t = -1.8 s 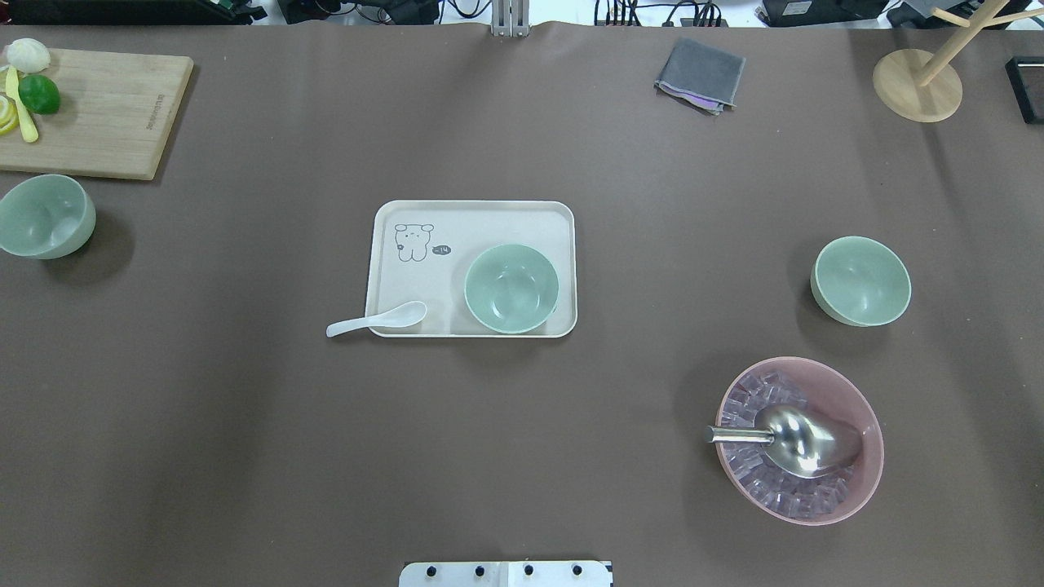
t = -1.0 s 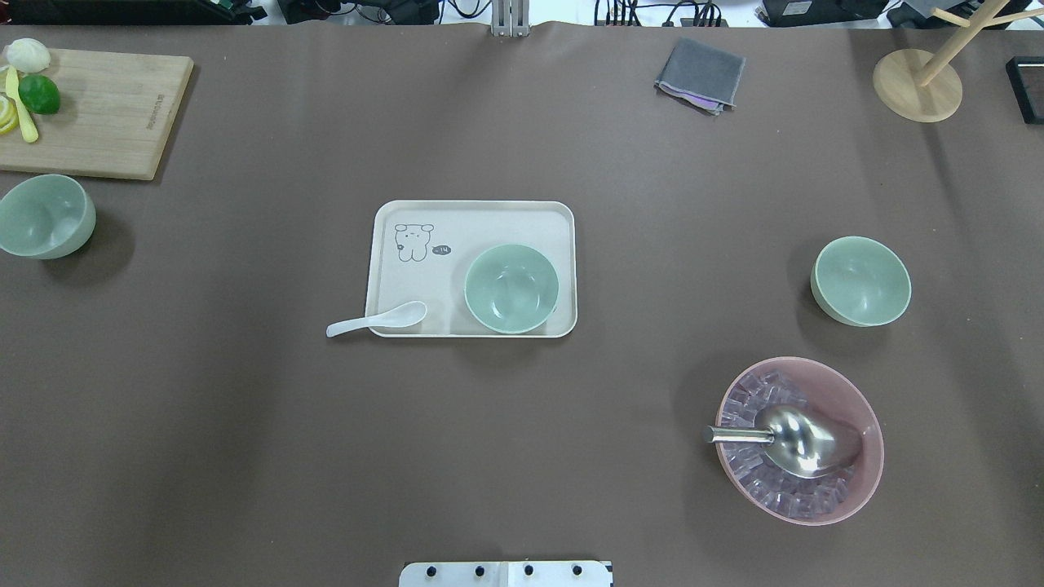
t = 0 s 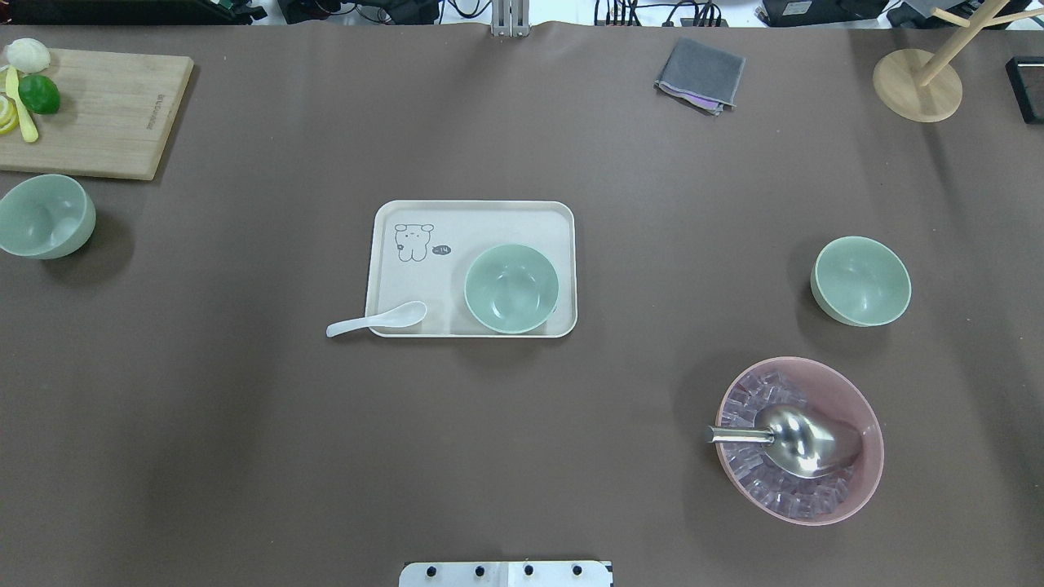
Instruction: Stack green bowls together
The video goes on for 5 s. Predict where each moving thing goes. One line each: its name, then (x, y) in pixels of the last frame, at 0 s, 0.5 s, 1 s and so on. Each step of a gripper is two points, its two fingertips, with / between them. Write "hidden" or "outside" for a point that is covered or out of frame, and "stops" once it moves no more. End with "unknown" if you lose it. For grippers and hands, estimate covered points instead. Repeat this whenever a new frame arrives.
green bowl: (46, 217) (46, 217) (46, 217) (46, 217) (46, 217) (46, 217) (46, 217) (46, 217) (49, 217) (58, 212) (100, 158)
robot's left gripper: outside outside outside outside outside/(12, 219) outside/(29, 234) (3, 229)/(25, 234) (19, 231)/(37, 236) (26, 233)/(38, 236) (40, 221)/(43, 222) (79, 172)/(82, 173)
robot's right gripper: outside outside (1025, 194)/outside (938, 201)/(997, 186) (930, 213)/(989, 199) stops

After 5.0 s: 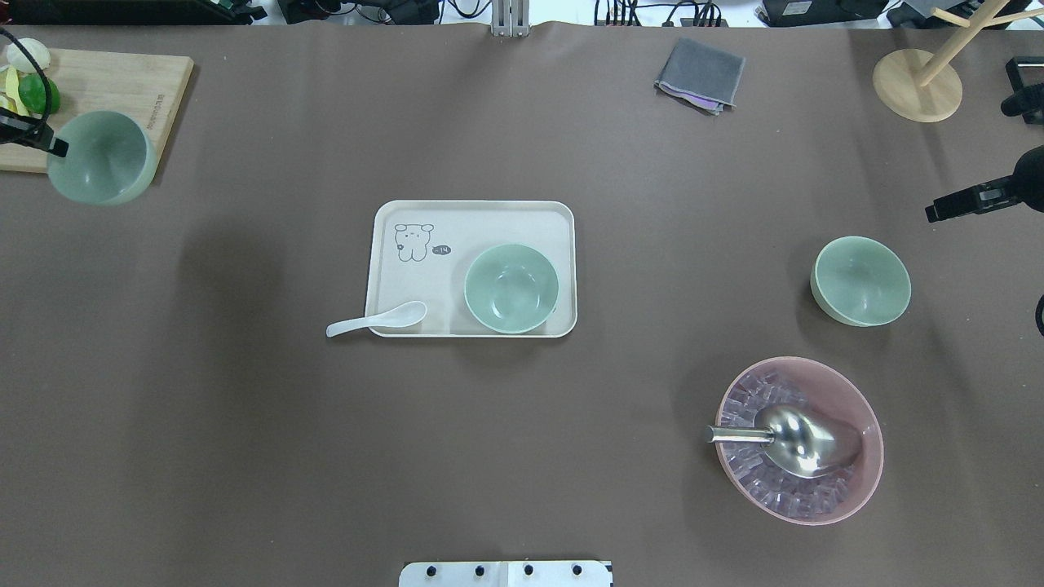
green bowl: (101, 157) (227, 181) (352, 206) (459, 231) (497, 257) (514, 272) (515, 276) stops
robot's left gripper: (81, 171)/(83, 172) (198, 174)/(200, 174) (331, 201)/(334, 200) (428, 260)/(431, 259) (472, 283)/(475, 282) (476, 299)/(479, 298) stops

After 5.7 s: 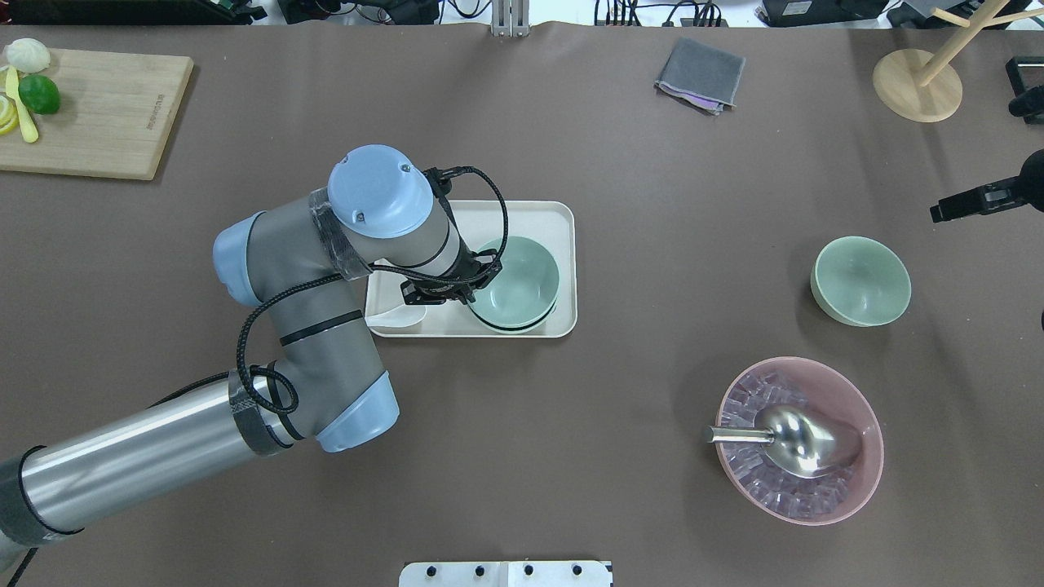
robot's left gripper: (474, 304)/(477, 303) (460, 309)/(491, 297) (430, 295)/(489, 271) (275, 246)/(344, 231) outside/(67, 173) outside outside outside stops
robot's right gripper: (937, 214)/(998, 200) (937, 214)/(997, 200) (937, 215)/(998, 201) (936, 215)/(997, 204) (936, 218)/(997, 207) (915, 231)/(975, 222) (884, 247)/(943, 240) (883, 267)/(937, 261) (891, 276)/(921, 272) (888, 280)/(911, 277) (892, 276)/(894, 276)

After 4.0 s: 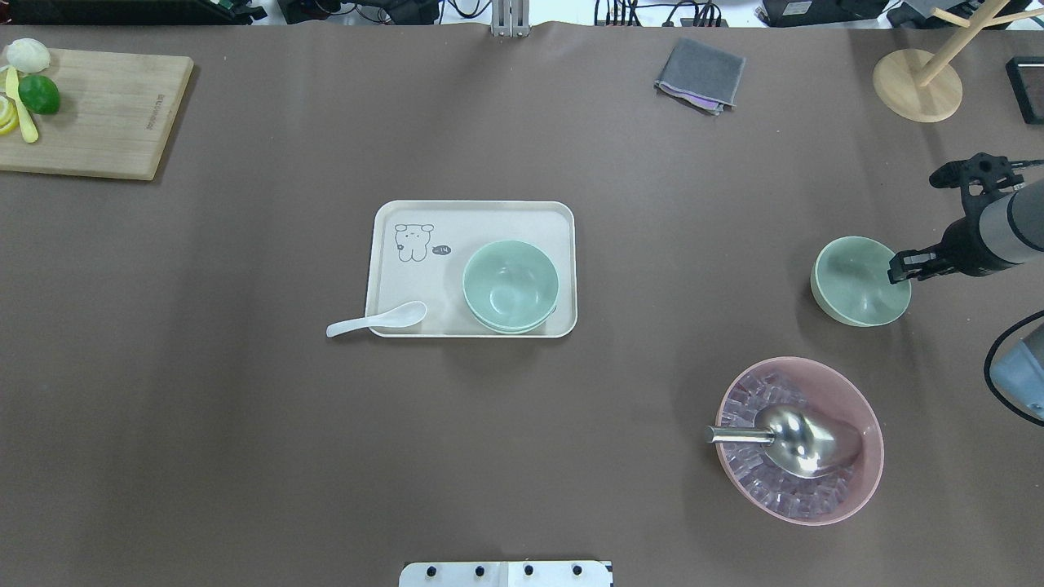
green bowl: (861, 280) (855, 281) (848, 282) (811, 241) (689, 202) (569, 228) (531, 255) (508, 276) stops
robot's right gripper: (891, 276)/(919, 273) (888, 281)/(911, 278) (891, 276)/(893, 275) (856, 230)/(858, 230) (731, 189)/(734, 189) (604, 231)/(606, 232) (556, 265)/(559, 265) (558, 274)/(561, 274) (561, 277)/(564, 277) stops

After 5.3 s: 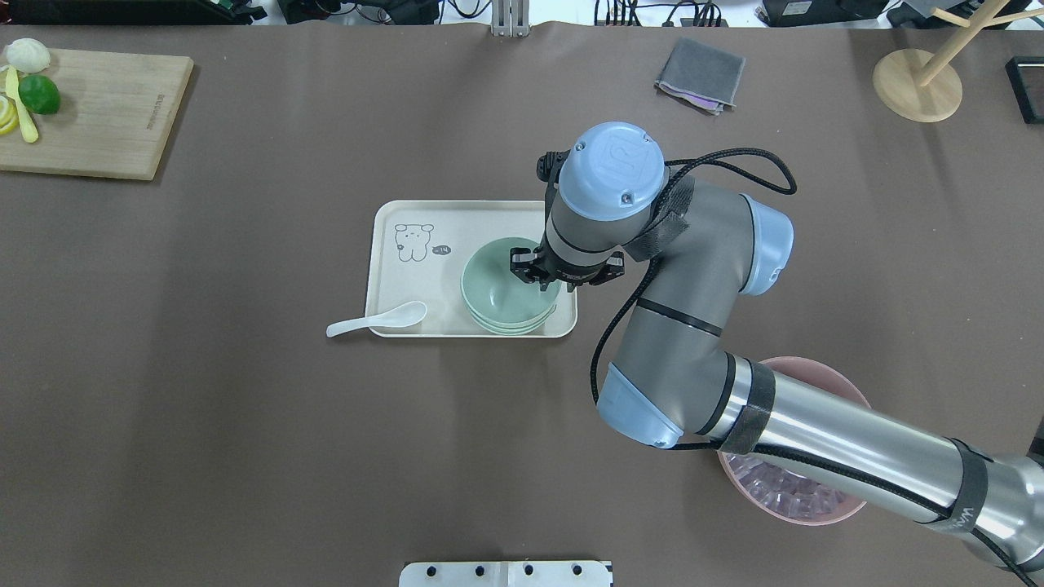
robot's right gripper: (550, 282)/(565, 282) (525, 274)/(589, 276) (582, 235)/(645, 233) (698, 200)/(764, 190) (882, 185)/(950, 166) outside outside stops

